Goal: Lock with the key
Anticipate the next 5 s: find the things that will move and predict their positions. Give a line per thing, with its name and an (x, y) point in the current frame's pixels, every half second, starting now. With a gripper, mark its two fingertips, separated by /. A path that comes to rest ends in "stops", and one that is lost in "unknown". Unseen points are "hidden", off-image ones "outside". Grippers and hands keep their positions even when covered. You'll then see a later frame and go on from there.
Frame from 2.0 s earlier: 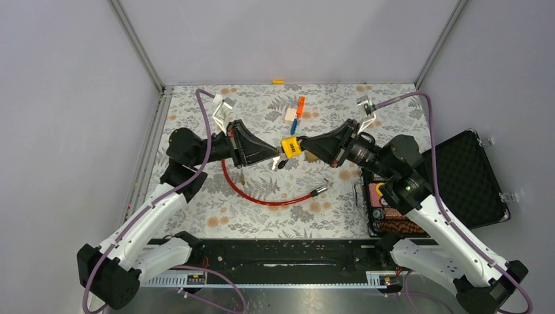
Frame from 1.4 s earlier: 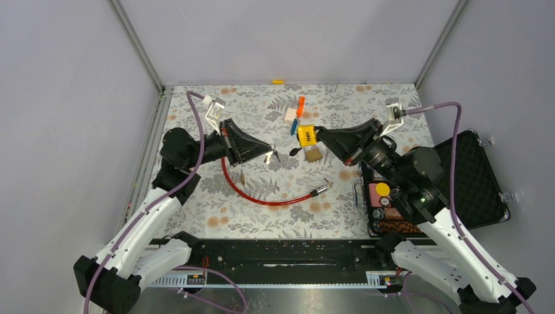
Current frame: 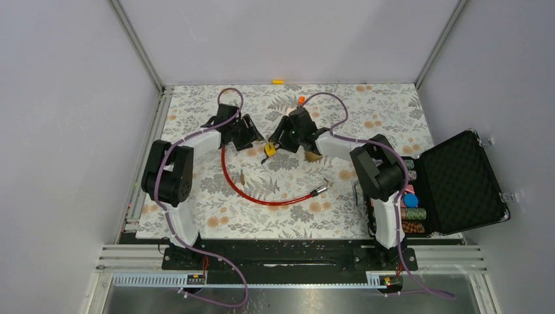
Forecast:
red cable lock: (262, 184) (262, 184) (262, 184) (262, 184) (259, 187) (250, 185) (247, 185) (244, 184) (239, 172) (238, 151) (247, 141)
small cable lock keys: (327, 183) hidden hidden hidden (323, 205) (318, 203) (311, 205) (305, 209) (289, 212) (266, 212) (257, 215)
robot's left gripper: (253, 145)/(263, 138) (234, 138)/(248, 131) (214, 156)/(235, 148) (204, 163)/(226, 156) (189, 155)/(213, 147) (177, 154)/(202, 144) (198, 175)/(218, 160) (223, 175)/(230, 166) (230, 153)/(232, 152) (241, 139)/(243, 139) (252, 144)/(253, 145)
robot's right gripper: (270, 139)/(281, 146) (285, 138)/(303, 138) (257, 197)/(274, 187) (245, 208)/(258, 196) (249, 201)/(249, 201) (236, 192)/(236, 192) (232, 183)/(232, 183) (230, 179)/(230, 179) (238, 177)/(247, 171) (265, 146)/(282, 146) (254, 110)/(267, 118)

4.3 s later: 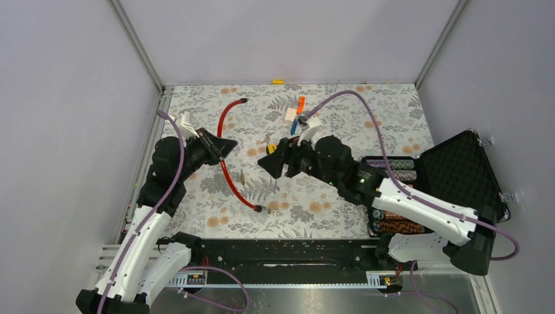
red cable lock: (234, 156) (244, 144) (249, 142) (273, 122) (289, 110) (293, 106) (292, 107) (290, 112) (287, 119) (273, 131) (277, 136)
small cable lock keys: (270, 211) (260, 213) (256, 216) (271, 193) (281, 190) (279, 188) (277, 185) (277, 188) (273, 183) (250, 154) (245, 154)
robot's left gripper: (234, 142)/(236, 141) (248, 140)/(249, 141) (256, 149)/(256, 151) (255, 153)/(260, 165) (272, 158)/(281, 172) (268, 167)/(280, 178) (268, 165)/(277, 173) (272, 167)/(277, 171) (267, 162)/(269, 163) (244, 135)/(247, 136) (236, 121)/(239, 122)
robot's right gripper: (258, 161)/(273, 155) (260, 125)/(275, 131) (245, 108)/(250, 112) (257, 102)/(258, 104) (288, 78)/(289, 80) (293, 73)/(294, 75) (290, 74)/(291, 75) (290, 73)/(291, 75) (299, 89)/(299, 91) (312, 117)/(312, 123) (313, 146)/(314, 159)

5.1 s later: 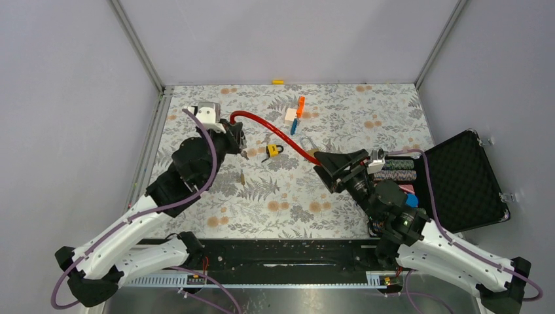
red cable lock: (278, 137) (267, 123) (254, 106) (252, 97) (258, 102) (265, 108) (270, 112) (269, 111) (272, 115) (258, 120) (258, 121)
small cable lock keys: (245, 154) (243, 152) (242, 148) (242, 149) (240, 151) (238, 153) (237, 155) (241, 159) (265, 176) (277, 179) (281, 180)
robot's left gripper: (237, 122)/(240, 122) (240, 116)/(243, 115) (233, 114)/(235, 114) (237, 115)/(240, 115) (234, 123)/(237, 124) (231, 120)/(234, 122) (230, 120)/(232, 121) (229, 120)/(232, 121) (255, 145)/(257, 145) (263, 145)/(264, 144) (267, 146)/(268, 145)
robot's right gripper: (315, 152)/(315, 165) (305, 161)/(302, 175) (319, 146)/(310, 162) (316, 154)/(333, 152) (319, 152)/(345, 147) (316, 157)/(342, 147) (310, 154)/(333, 147) (307, 154)/(309, 153) (293, 146)/(294, 144) (266, 153)/(268, 151) (268, 146)/(270, 144)

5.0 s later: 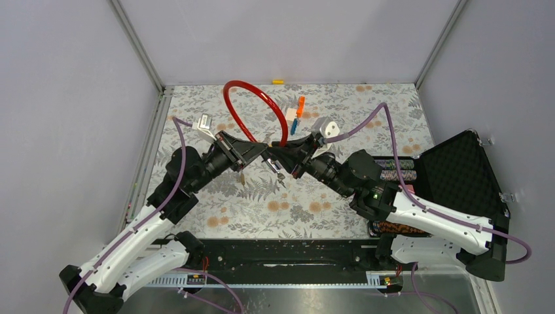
red cable lock: (258, 121) (255, 124) (251, 134) (253, 126) (254, 118) (252, 117) (250, 116) (251, 114) (253, 112) (245, 106) (252, 121)
small cable lock keys: (281, 180) (281, 179) (280, 184) (280, 181) (279, 178) (279, 175) (278, 172) (278, 171) (280, 169) (289, 171) (300, 173)
robot's left gripper: (267, 146)/(268, 145) (267, 146)/(267, 144) (268, 149)/(268, 147) (267, 148)/(267, 147) (266, 146)/(266, 144) (265, 145)/(265, 143) (263, 143)/(263, 141) (261, 142)/(261, 140) (260, 140)/(260, 138) (253, 134)/(253, 133) (250, 143)/(250, 142)
robot's right gripper: (268, 146)/(270, 144) (266, 147)/(268, 145) (264, 159)/(265, 156) (265, 155)/(267, 152) (267, 162)/(278, 147) (279, 169)/(288, 158) (274, 171)/(276, 169) (276, 169)/(277, 168) (278, 165)/(279, 163) (289, 176)/(290, 174) (300, 169)/(301, 168)

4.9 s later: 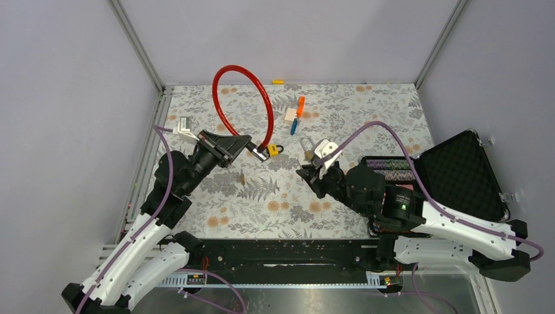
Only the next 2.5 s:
red cable lock: (244, 110) (274, 157) (290, 187) (290, 192) stops
small cable lock keys: (300, 173) hidden hidden hidden (290, 200) (290, 200)
robot's left gripper: (249, 137)/(250, 136) (263, 180)/(265, 180) (273, 205)/(275, 204) (264, 204)/(277, 202) (239, 191)/(260, 186) (200, 173)/(224, 168)
robot's right gripper: (298, 169)/(300, 167) (313, 174)/(315, 174) (322, 171)/(324, 172) (299, 185)/(300, 185) (285, 190)/(304, 193) (353, 148)/(378, 155)

